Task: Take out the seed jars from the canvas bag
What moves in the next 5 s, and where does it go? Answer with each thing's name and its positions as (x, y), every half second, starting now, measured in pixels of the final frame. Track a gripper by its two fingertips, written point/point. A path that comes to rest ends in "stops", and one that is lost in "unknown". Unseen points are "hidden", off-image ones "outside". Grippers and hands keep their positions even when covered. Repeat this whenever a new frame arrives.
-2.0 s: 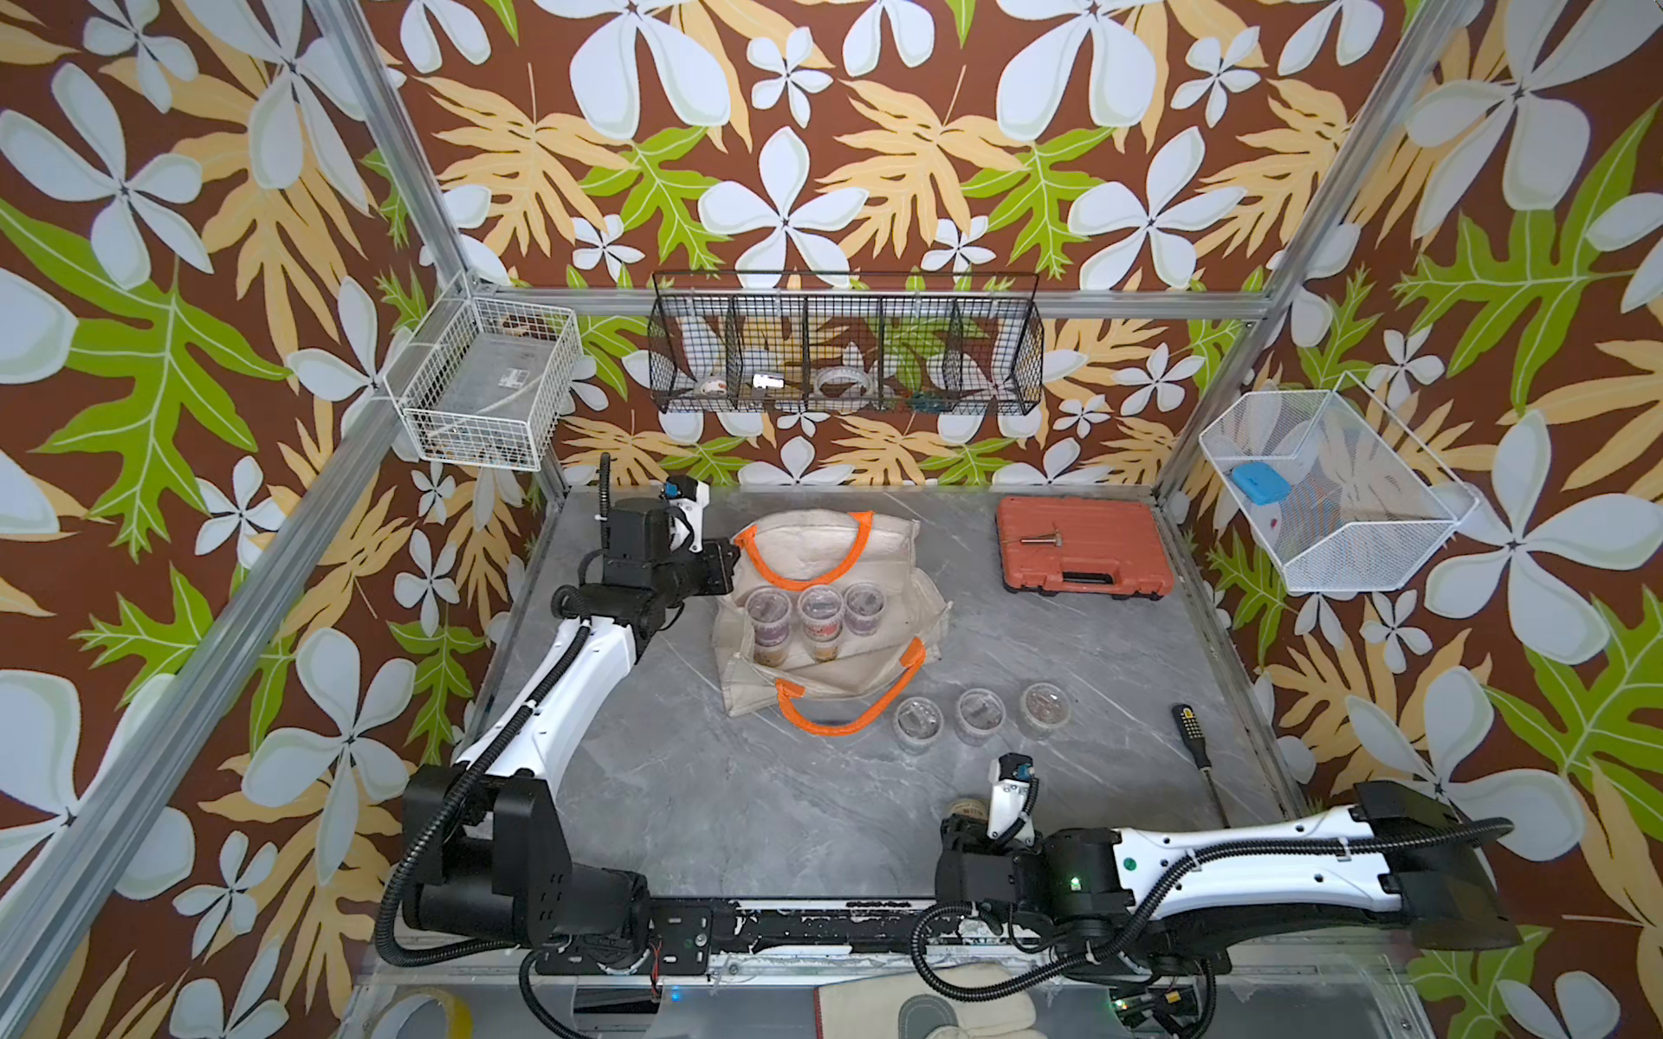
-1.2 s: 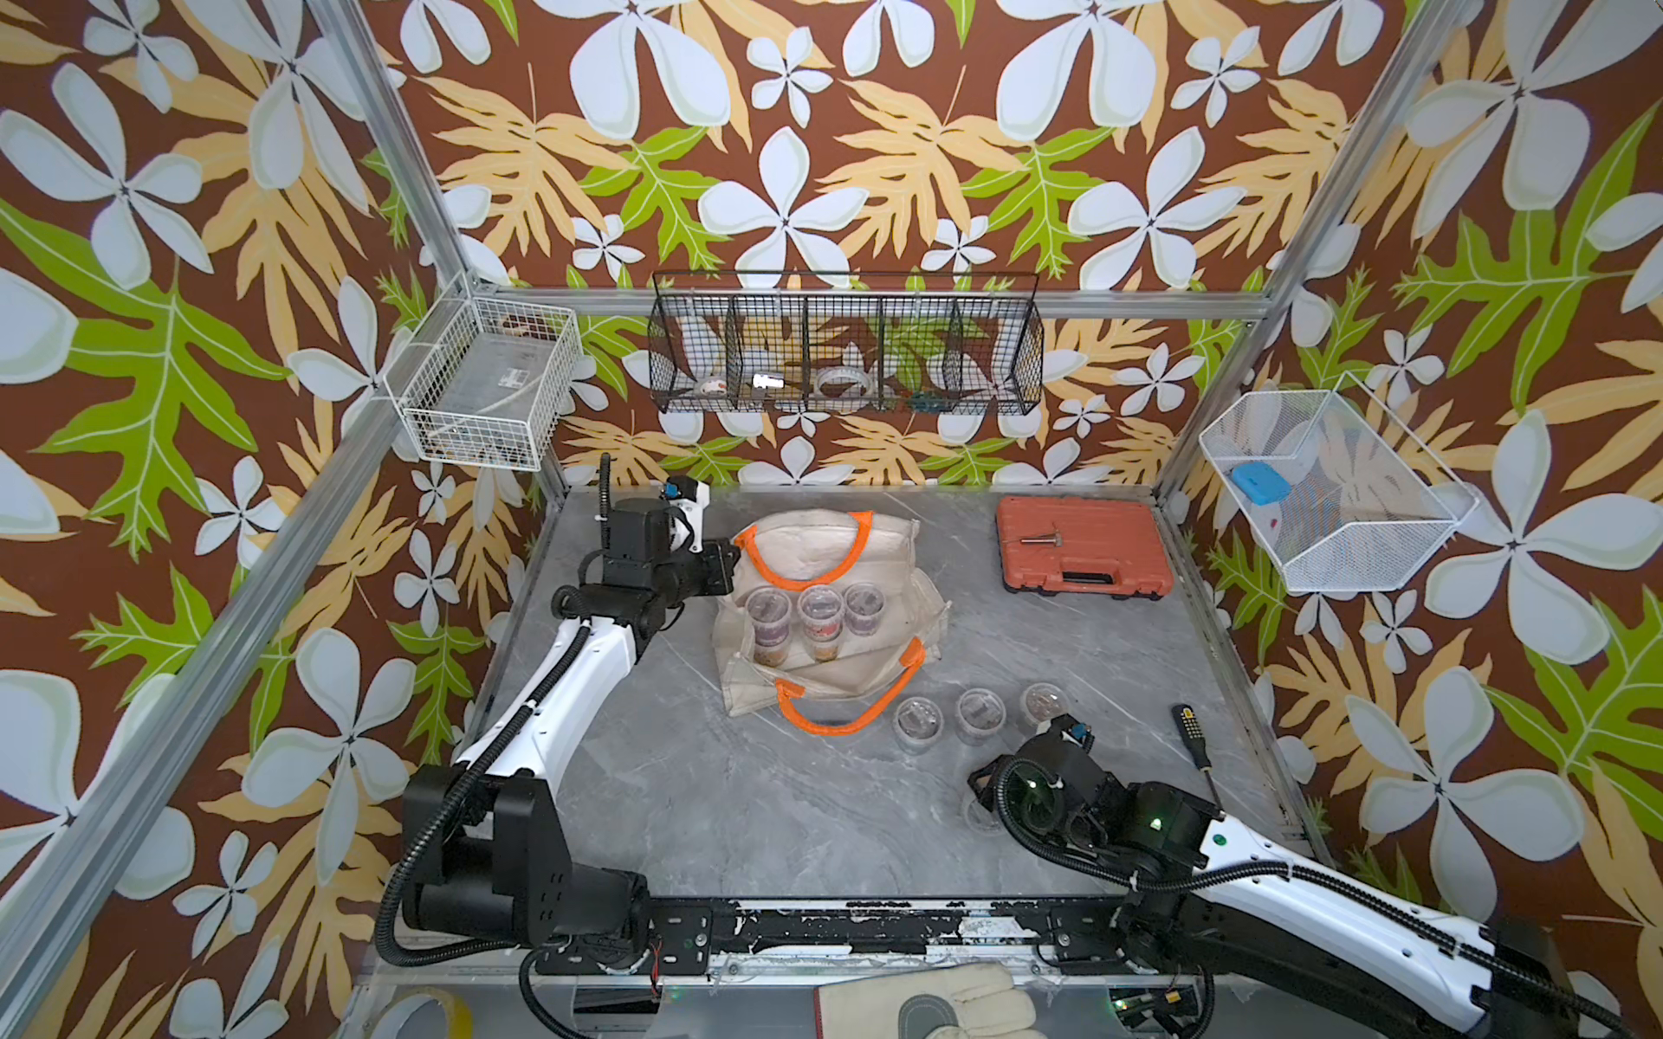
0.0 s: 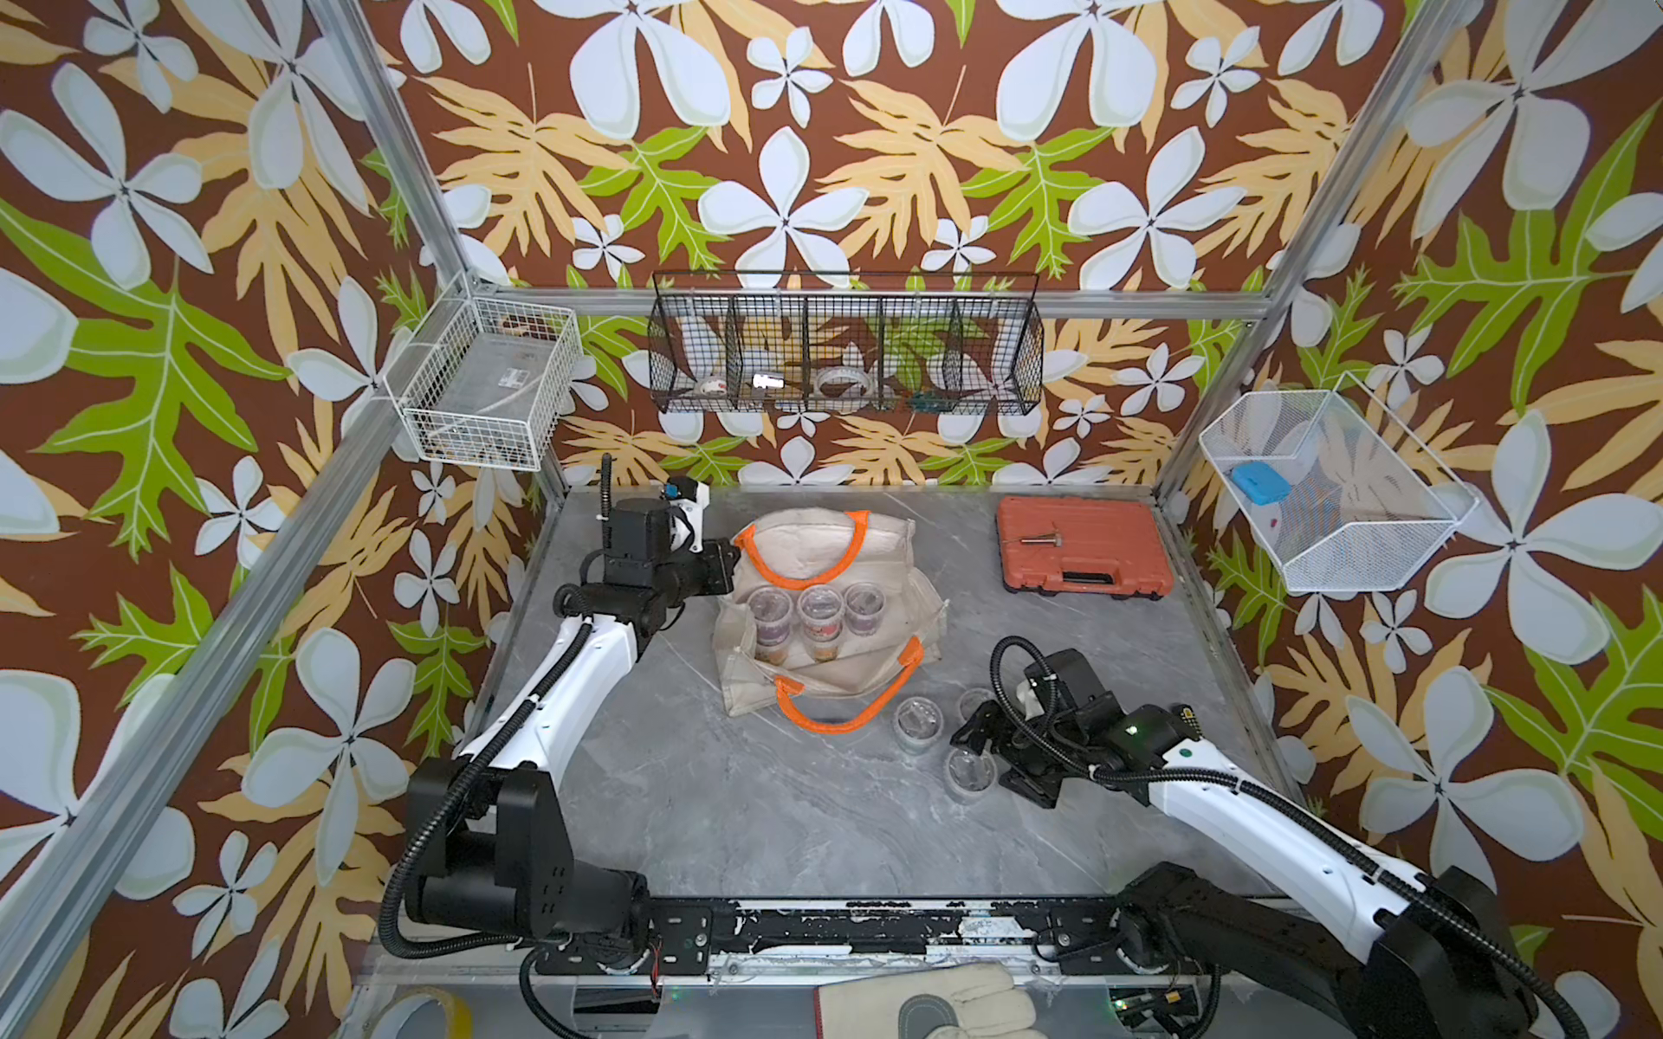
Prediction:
right gripper: (1006, 784)/(956, 740) (999, 717)/(967, 681) (851, 637)/(873, 607) (805, 619)/(843, 593) (800, 621)/(840, 596) (795, 621)/(837, 597) (795, 621)/(835, 599) (798, 622)/(834, 598) (805, 608)/(842, 585) (857, 602)/(896, 579) (1008, 678)/(1050, 652)

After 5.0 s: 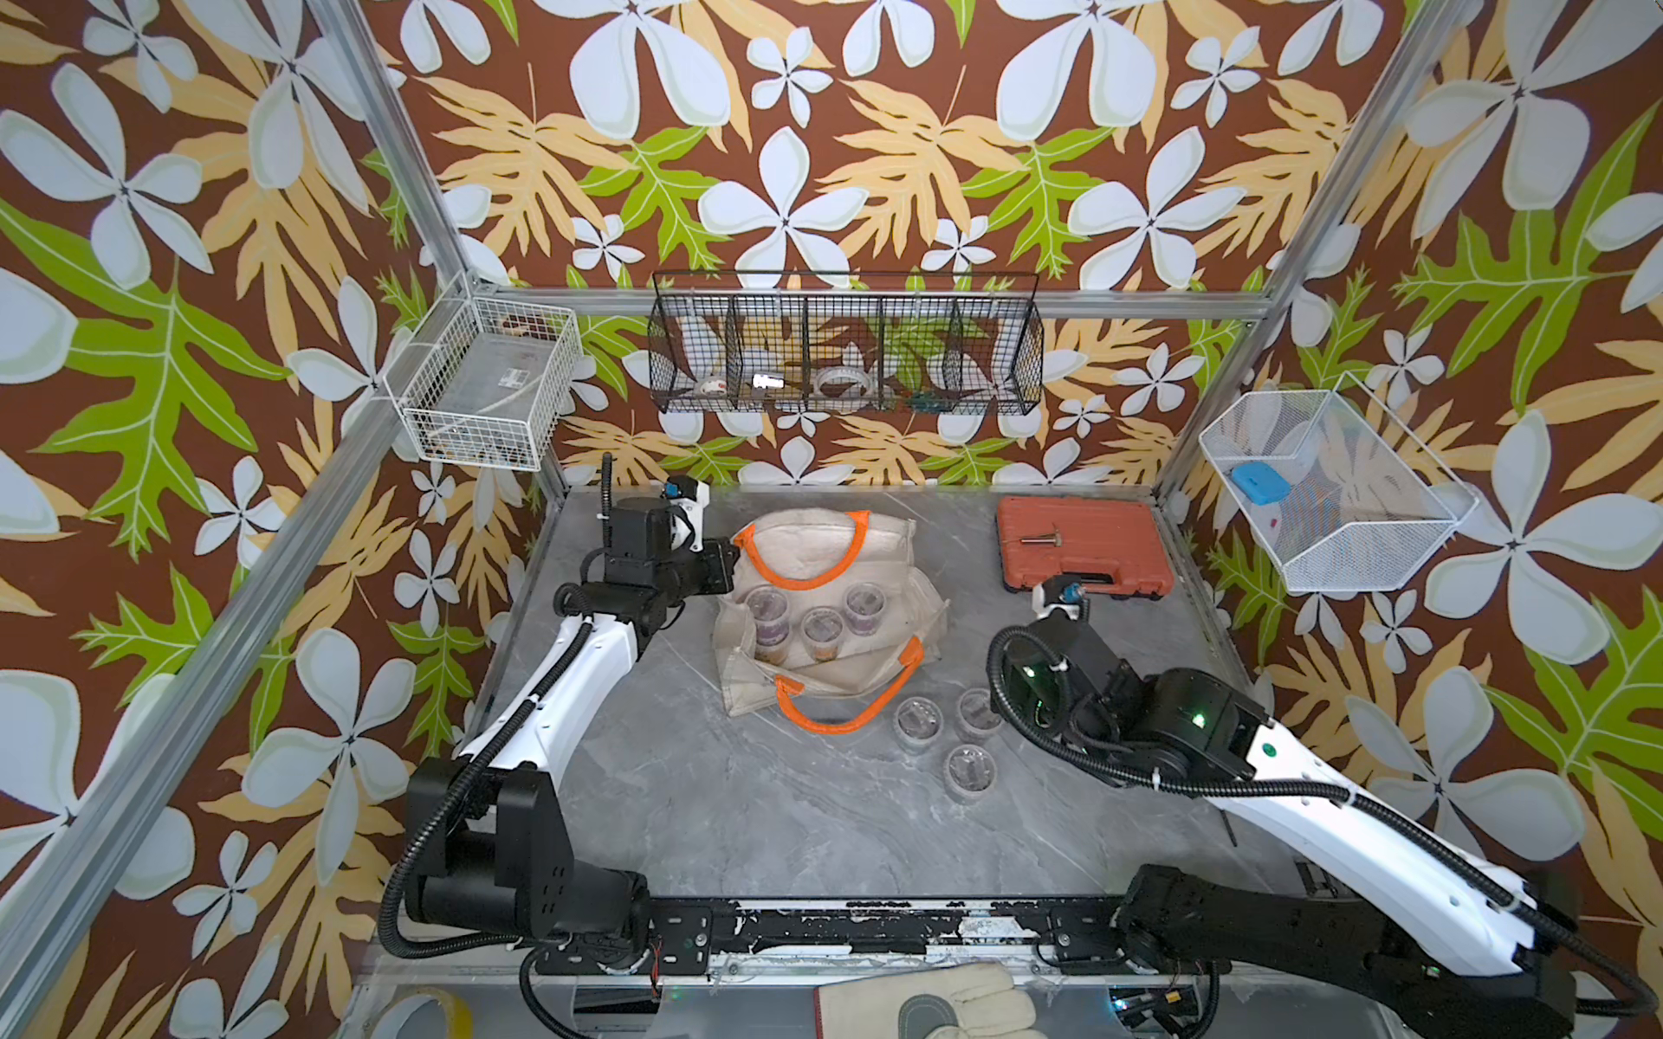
right gripper: (1019, 683)/(1060, 657) (1026, 777)/(1068, 751) (1024, 787)/(1065, 758) (1018, 783)/(1068, 751) (1011, 730)/(1068, 712) (881, 639)/(915, 592) (777, 621)/(819, 587) (757, 623)/(796, 591) (745, 623)/(786, 595) stops

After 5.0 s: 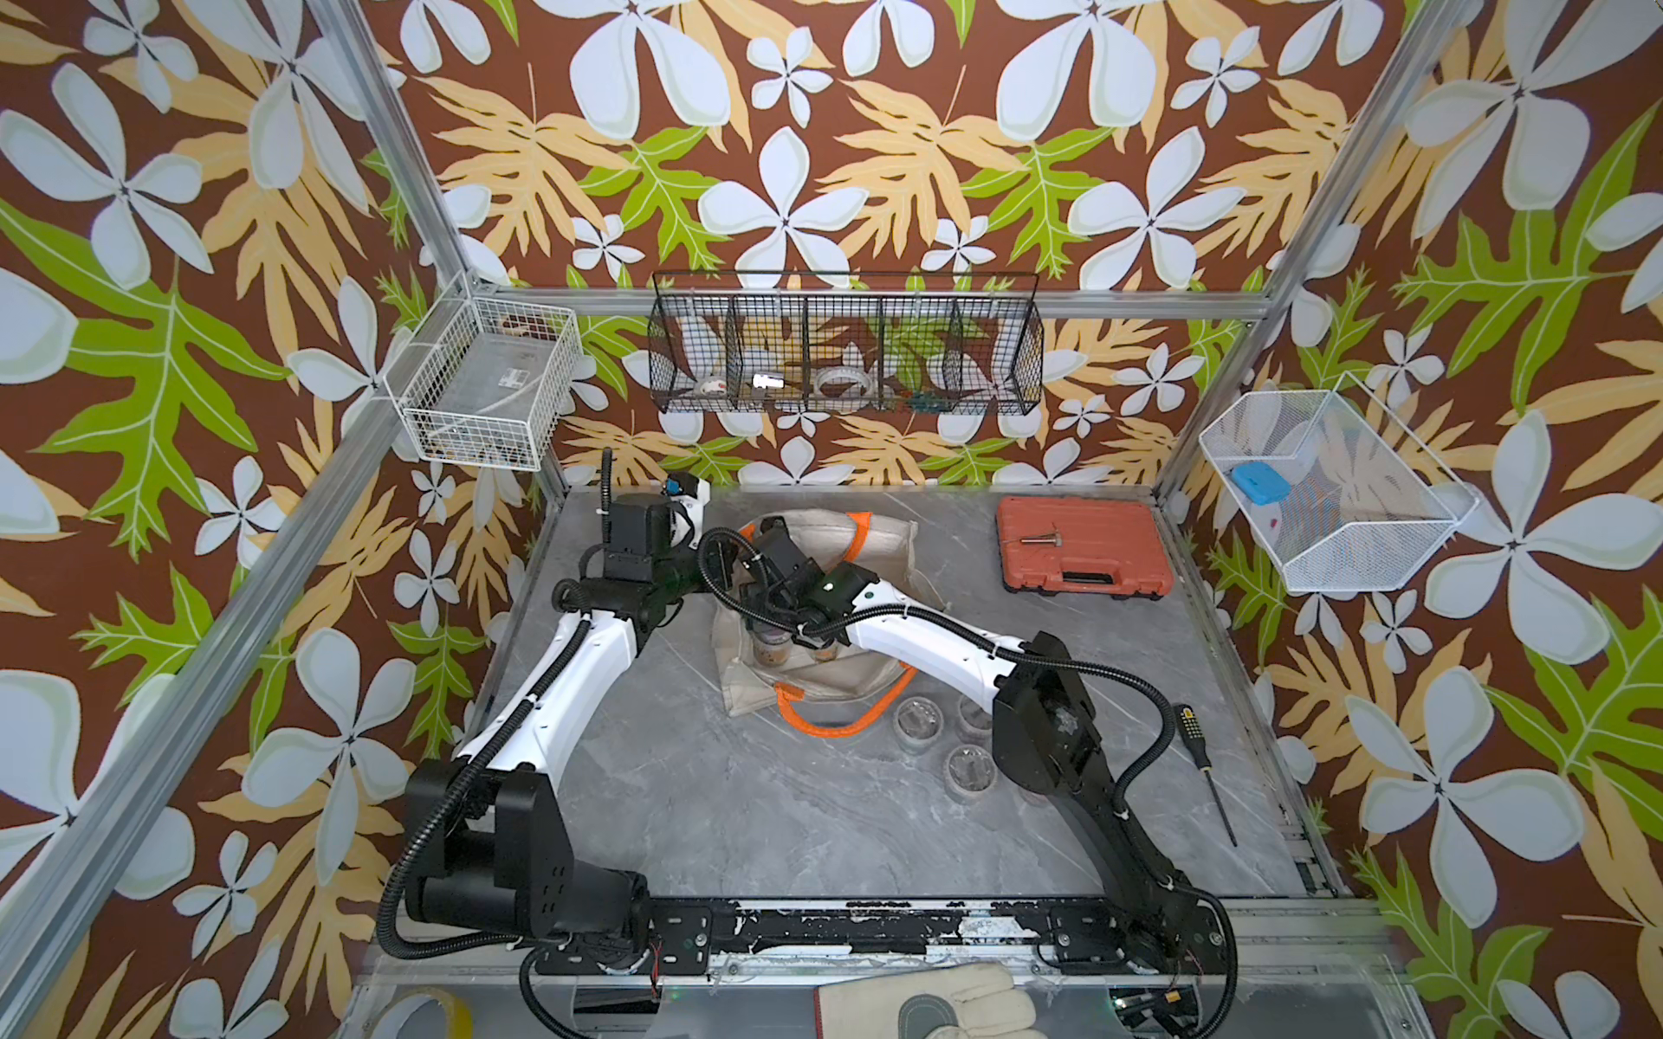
clear seed jar: (764, 616) (820, 642) (877, 669) (933, 696) (912, 740) (894, 777) stops
left gripper: (735, 545)/(735, 556) (735, 545)/(735, 556) (735, 545)/(735, 556) (735, 545)/(735, 556) (735, 545)/(735, 556) (735, 545)/(735, 556) (735, 545)/(735, 556) (740, 544)/(740, 555) (762, 536)/(762, 547) (793, 517)/(790, 527) (776, 515)/(773, 525)
right gripper: (746, 623)/(782, 600) (800, 655)/(840, 636) (855, 686)/(898, 671) (909, 717)/(956, 707) (890, 754)/(937, 746) (873, 784)/(920, 779) (858, 782)/(910, 778) (851, 776)/(915, 766) (874, 729)/(934, 719) (907, 662)/(967, 652) (833, 631)/(881, 611)

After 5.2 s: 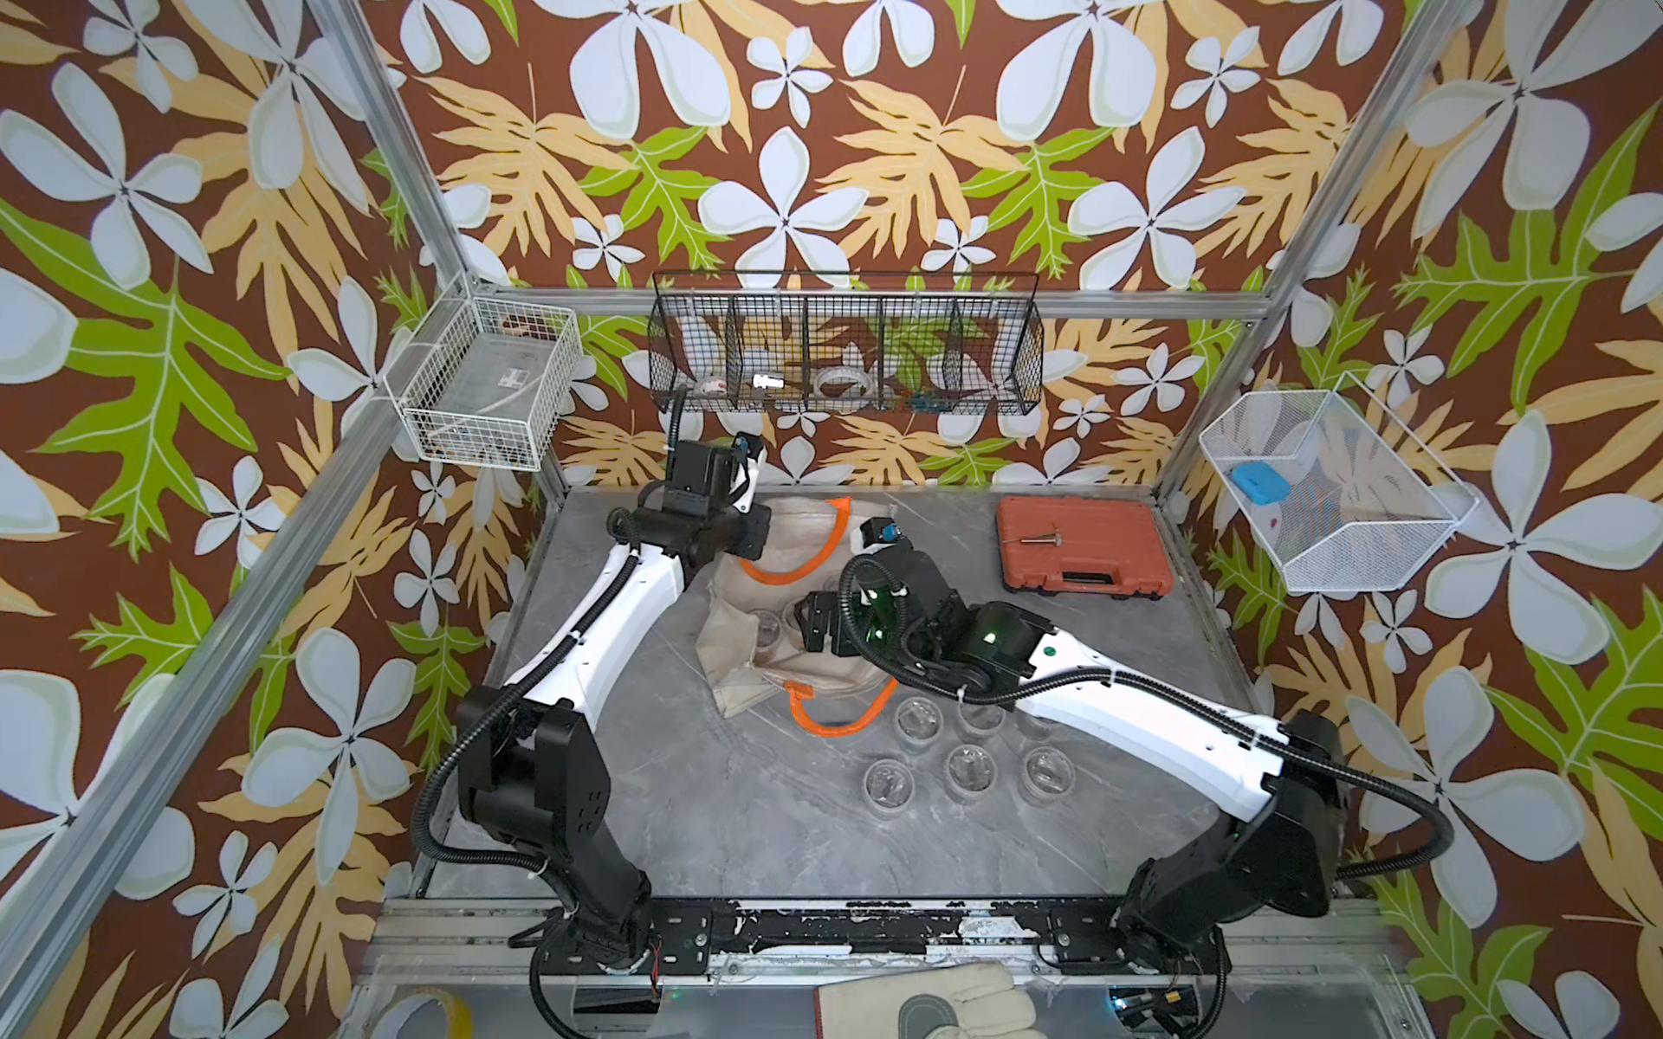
right gripper: (803, 618)/(847, 595) (791, 641)/(831, 611) (789, 633)/(828, 604) (782, 626)/(821, 597) (776, 620)/(815, 592) (773, 618)/(812, 590) (772, 617)/(809, 590) (772, 616)/(807, 588) (777, 617)/(811, 588) (813, 634)/(848, 607) (889, 638)/(930, 617)

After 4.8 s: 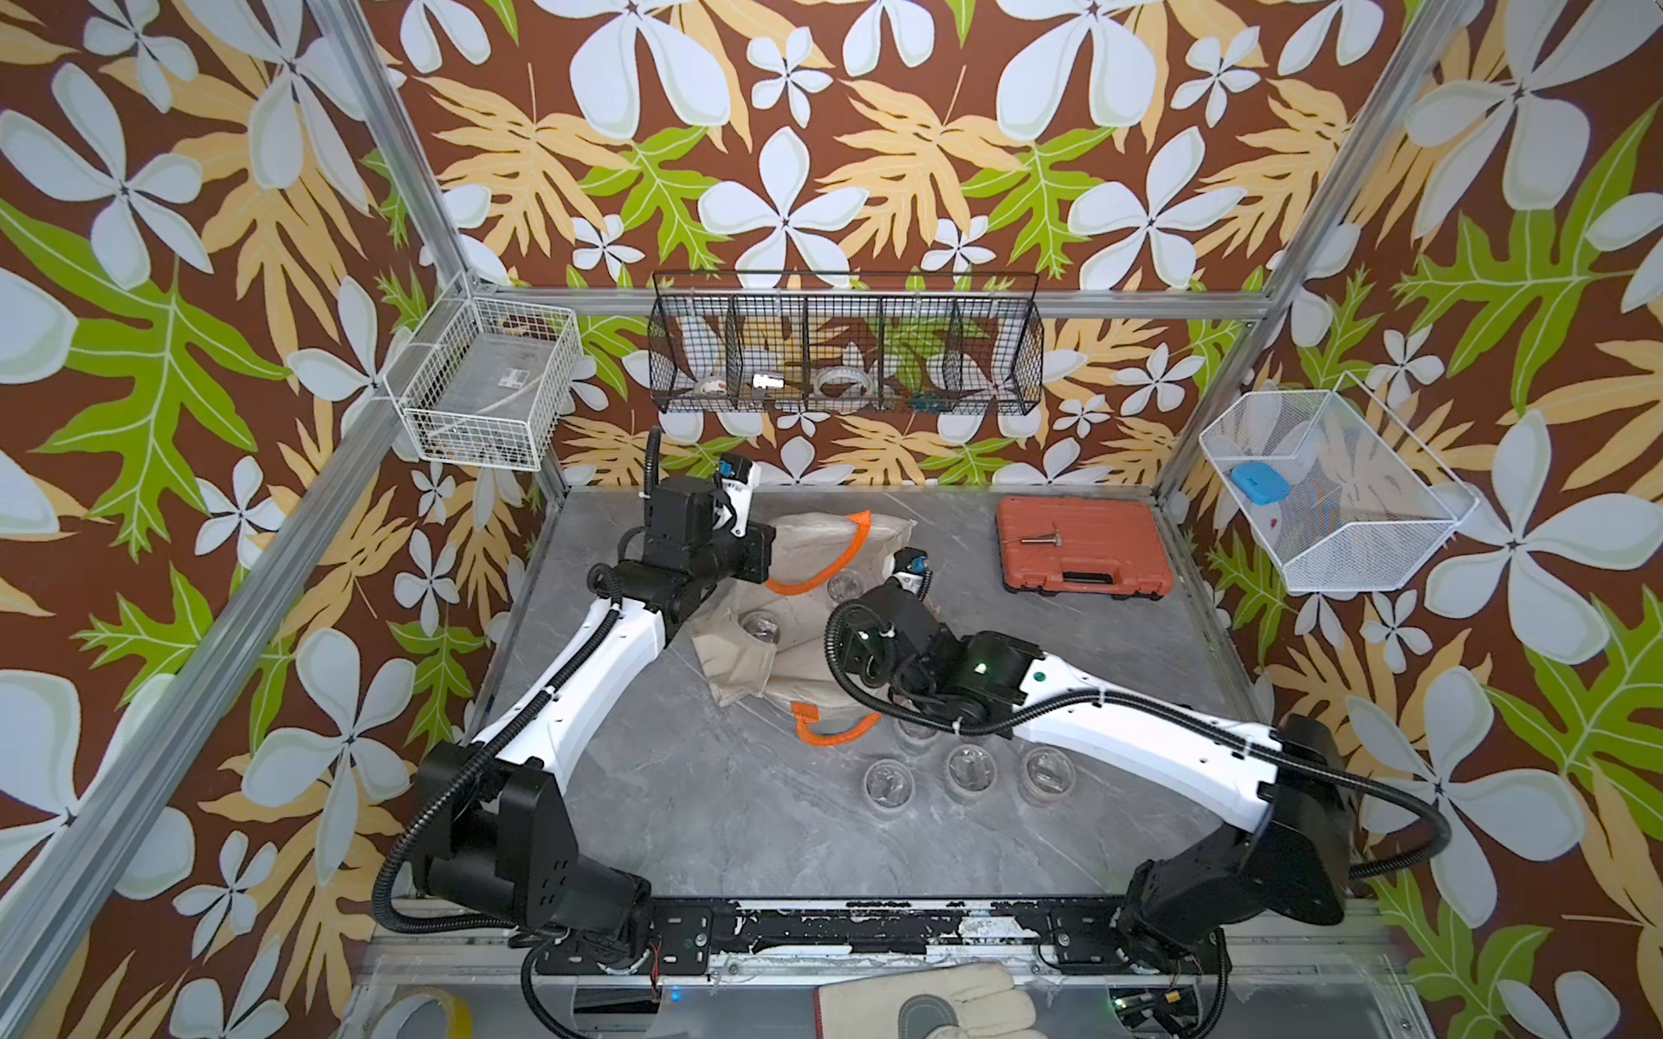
clear seed jar: hidden (965, 613) (994, 627) (1024, 642) (1026, 647) (1026, 647) (1026, 647) hidden hidden hidden hidden
right gripper: (844, 649)/(881, 623) (939, 628)/(986, 612) (971, 637)/(1015, 620) (1003, 647)/(1045, 629) (1000, 651)/(1049, 632) (1000, 637)/(1057, 615) (951, 623)/(1000, 594) (832, 629)/(872, 591) (811, 618)/(852, 584) (808, 603)/(850, 571) (808, 592)/(847, 561)

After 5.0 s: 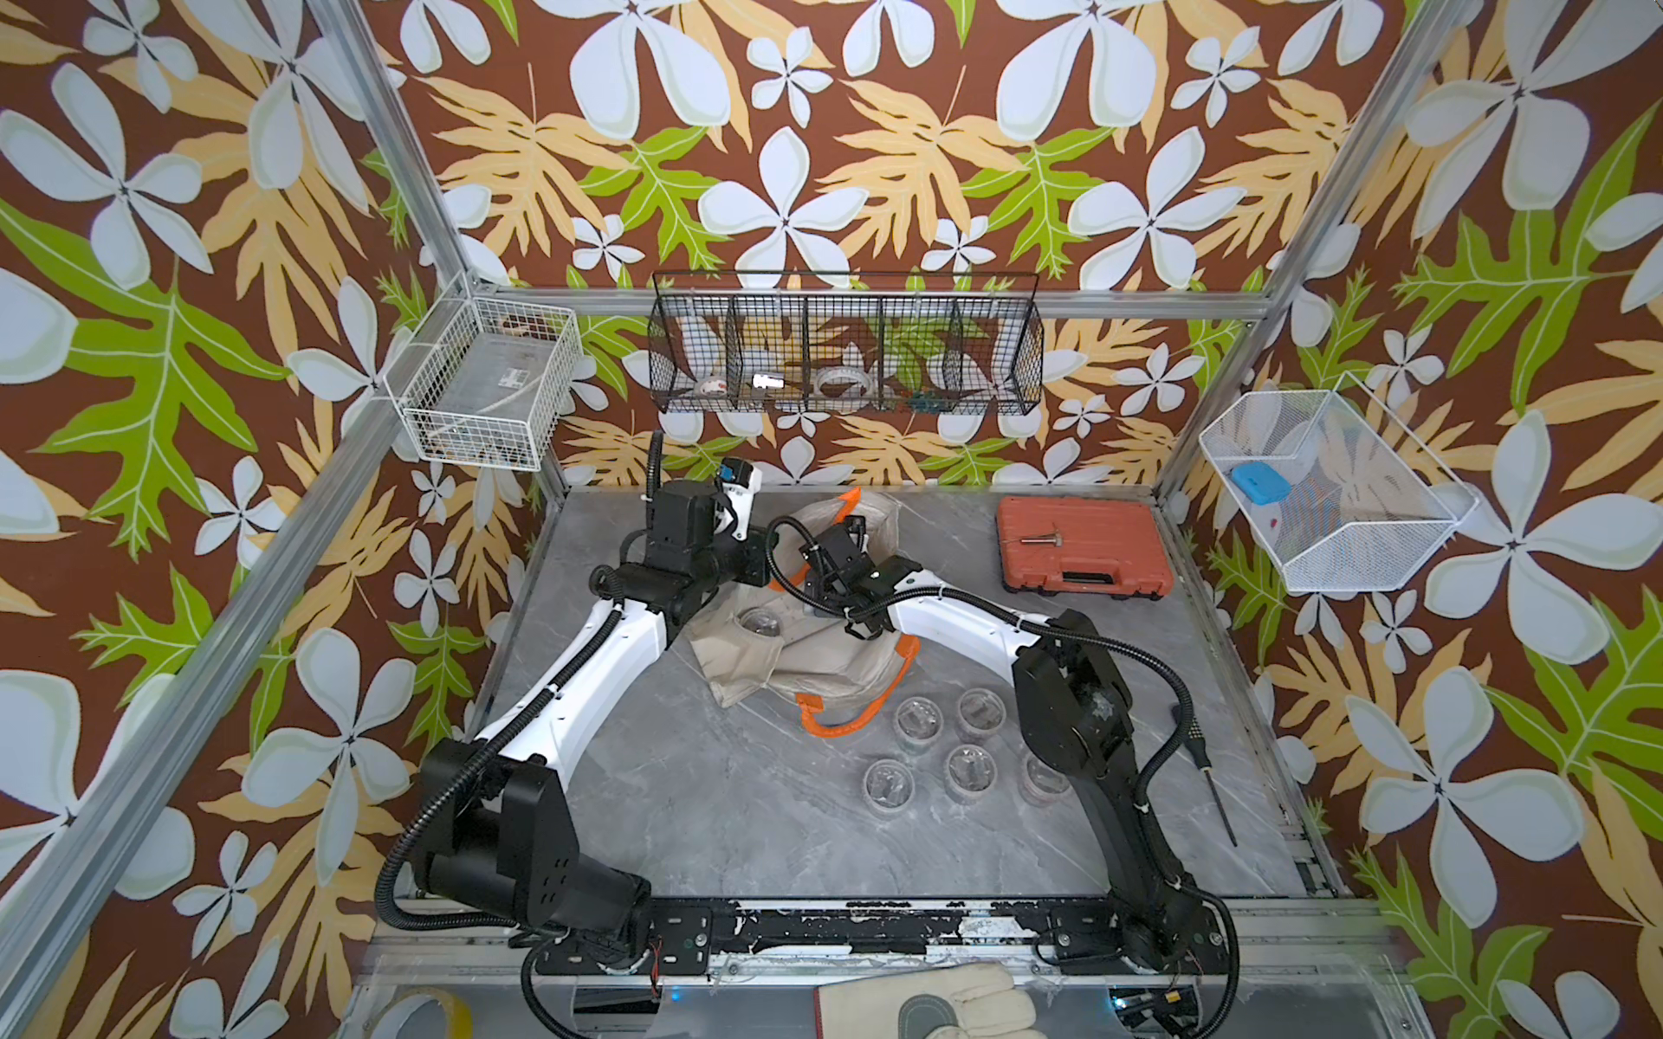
clear seed jar: hidden hidden hidden hidden hidden hidden hidden hidden (937, 590) (968, 620) (964, 639)
right gripper: (808, 592)/(847, 561) (808, 590)/(847, 561) (810, 594)/(847, 566) (808, 601)/(847, 572) (806, 592)/(844, 564) (809, 592)/(844, 565) (812, 597)/(847, 571) (836, 613)/(874, 589) (914, 605)/(958, 589) (949, 631)/(991, 611) (946, 647)/(988, 626)

